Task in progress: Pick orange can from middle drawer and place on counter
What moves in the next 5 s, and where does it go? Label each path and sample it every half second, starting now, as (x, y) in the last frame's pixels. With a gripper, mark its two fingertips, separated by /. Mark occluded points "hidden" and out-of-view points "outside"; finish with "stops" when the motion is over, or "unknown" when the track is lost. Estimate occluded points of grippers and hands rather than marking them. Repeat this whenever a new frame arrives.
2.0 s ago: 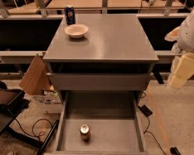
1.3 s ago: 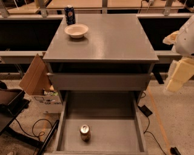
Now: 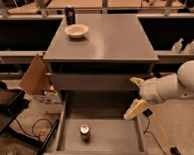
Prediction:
orange can: (85, 133) (85, 133) (85, 133) (85, 133) (85, 133) (85, 133) (84, 134) (81, 137) (79, 136) (82, 132) (89, 120)
robot gripper with yellow fingers: (125, 118)/(131, 79) (119, 122)/(125, 85) (107, 129)/(112, 95) (95, 137)/(100, 105) (91, 143)/(96, 111) (84, 147)/(88, 116) (77, 149)/(81, 122) (74, 143)/(75, 128) (73, 142)/(75, 128) (75, 137)/(77, 124) (83, 123)/(83, 111)

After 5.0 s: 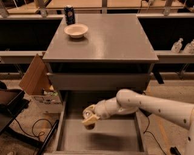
orange can: (89, 120) (102, 84) (115, 63) (123, 46) (117, 36) (106, 35) (99, 38) (97, 42) stops
robot gripper with yellow fingers: (83, 123)/(83, 111) (93, 83)/(96, 74) (105, 61)/(109, 52) (113, 42)/(116, 33) (107, 30)/(111, 23) (96, 30)/(100, 24) (89, 33)/(93, 28) (85, 36)/(91, 31) (85, 37)/(91, 31) (85, 38)/(91, 31) (88, 34)/(95, 26)

